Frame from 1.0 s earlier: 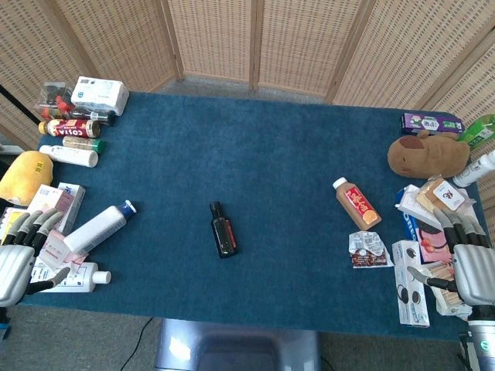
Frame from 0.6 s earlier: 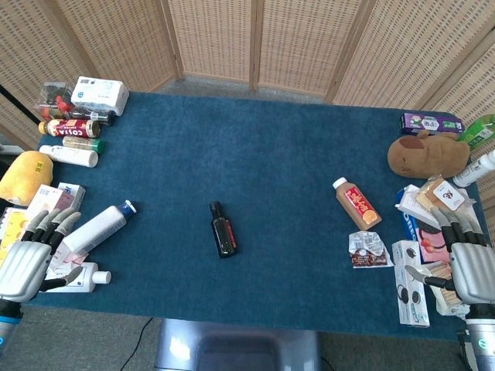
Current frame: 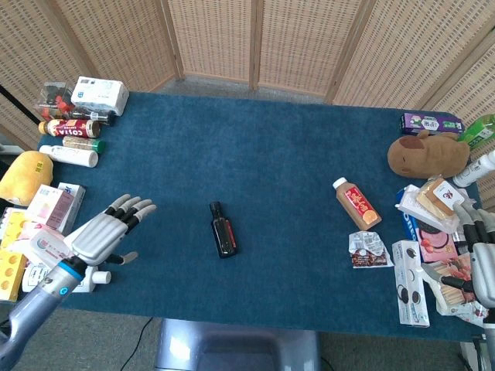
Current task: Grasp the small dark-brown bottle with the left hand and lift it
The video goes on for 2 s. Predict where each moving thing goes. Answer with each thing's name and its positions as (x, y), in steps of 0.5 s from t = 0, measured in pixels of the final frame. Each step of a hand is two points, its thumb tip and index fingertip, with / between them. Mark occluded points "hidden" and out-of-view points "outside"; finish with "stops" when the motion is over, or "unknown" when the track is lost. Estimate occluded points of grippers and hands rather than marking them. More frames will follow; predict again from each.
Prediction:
small dark-brown bottle: (224, 231) (224, 231) (224, 231) (224, 230) (211, 222)
left robot hand: (137, 254)/(155, 206) (188, 247)/(215, 207) (216, 248)/(247, 214) (215, 245)/(234, 228) (207, 233)/(219, 217)
right robot hand: (422, 265)/(455, 205) (453, 268)/(488, 209) outside outside outside

